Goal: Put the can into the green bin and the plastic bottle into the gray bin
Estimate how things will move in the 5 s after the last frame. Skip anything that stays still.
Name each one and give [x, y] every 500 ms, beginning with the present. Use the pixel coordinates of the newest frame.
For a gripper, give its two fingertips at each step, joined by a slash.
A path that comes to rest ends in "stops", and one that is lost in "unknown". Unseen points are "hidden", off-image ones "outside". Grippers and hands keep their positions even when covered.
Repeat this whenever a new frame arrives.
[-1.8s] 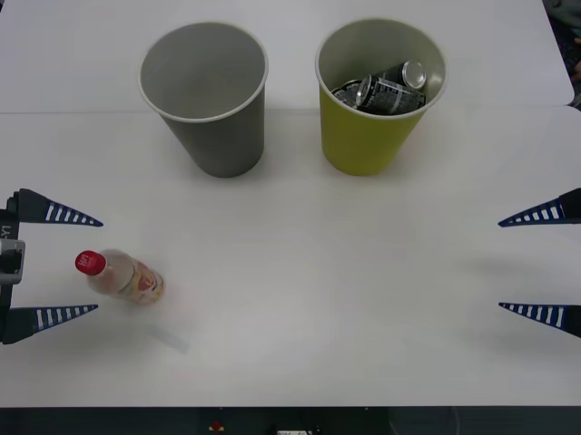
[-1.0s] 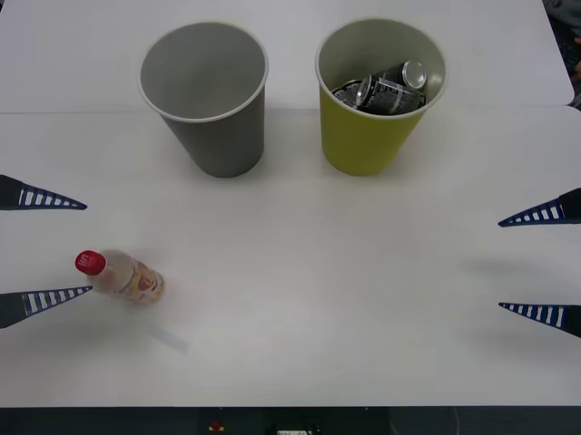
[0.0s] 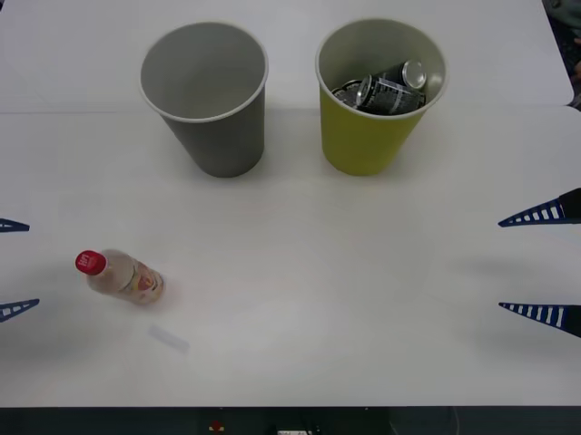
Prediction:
plastic bottle with red cap: [123, 276] [123, 276] [123, 276] [123, 276] [123, 276] [123, 276] [123, 276] [117, 268] [111, 261] [103, 245] [96, 211]
robot's left gripper: [33, 302]/[24, 234] [41, 315]/[28, 252] [55, 321]/[37, 263] [80, 320]/[57, 267] [110, 320]/[84, 269] [144, 308]/[117, 260] [150, 297]/[129, 261] [145, 282]/[139, 271] [141, 271]/[136, 259] [128, 257]/[124, 245] [122, 226]/[118, 214]

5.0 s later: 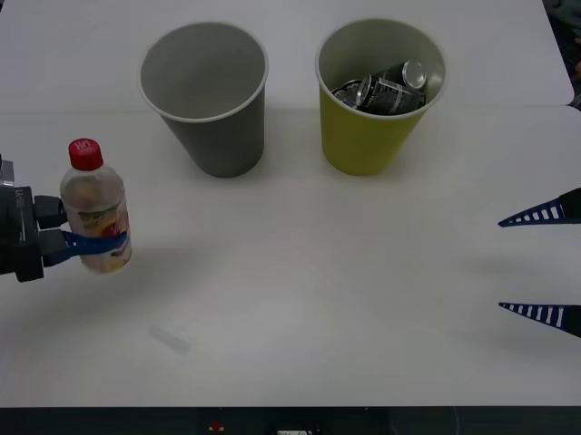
plastic bottle with red cap: [96, 211] [89, 160] [105, 110] [145, 61] [183, 24] [201, 24] [212, 65] [198, 121] [196, 109] stops
robot's left gripper: [122, 226]/[118, 214] [114, 182]/[109, 171] [125, 135]/[117, 125] [164, 85]/[154, 76] [196, 40]/[186, 34] [208, 25]/[197, 19] [211, 34]/[185, 13] [209, 49]/[169, 12] [186, 81]/[156, 38] [145, 139]/[125, 83] [107, 202]/[92, 135]

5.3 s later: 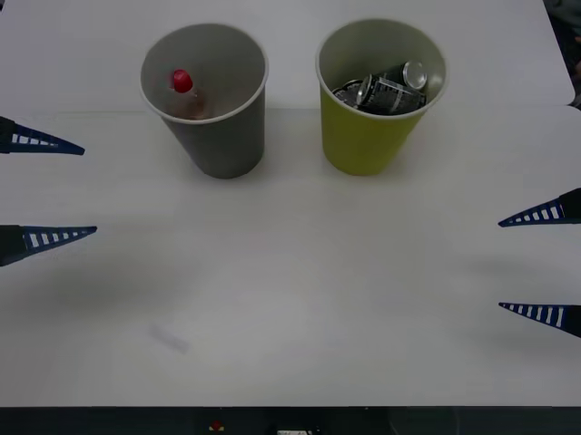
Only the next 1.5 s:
robot's left gripper: [87, 230]/[76, 159] [58, 272]/[57, 196] [53, 309]/[59, 231] [66, 319]/[71, 241]

